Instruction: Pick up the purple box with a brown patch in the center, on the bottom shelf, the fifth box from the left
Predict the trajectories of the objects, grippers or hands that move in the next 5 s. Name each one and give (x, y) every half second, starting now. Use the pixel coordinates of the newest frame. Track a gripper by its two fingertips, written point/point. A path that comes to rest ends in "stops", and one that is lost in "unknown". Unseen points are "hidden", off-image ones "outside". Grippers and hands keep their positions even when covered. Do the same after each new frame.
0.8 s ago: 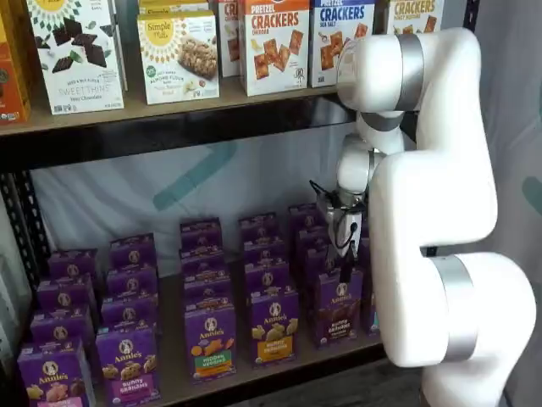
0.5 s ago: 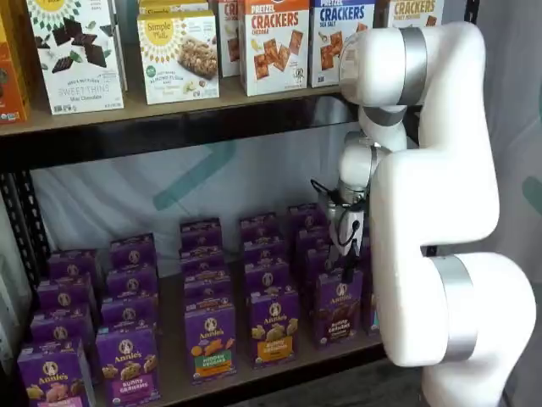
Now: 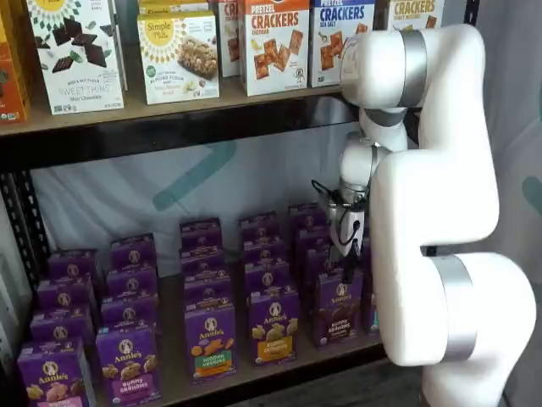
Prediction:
robot gripper: (348, 283)/(340, 269) (346, 283)/(340, 270) (347, 284)/(340, 271) (347, 289)/(340, 276) (347, 293)/(340, 282) (346, 295)/(341, 286) stops

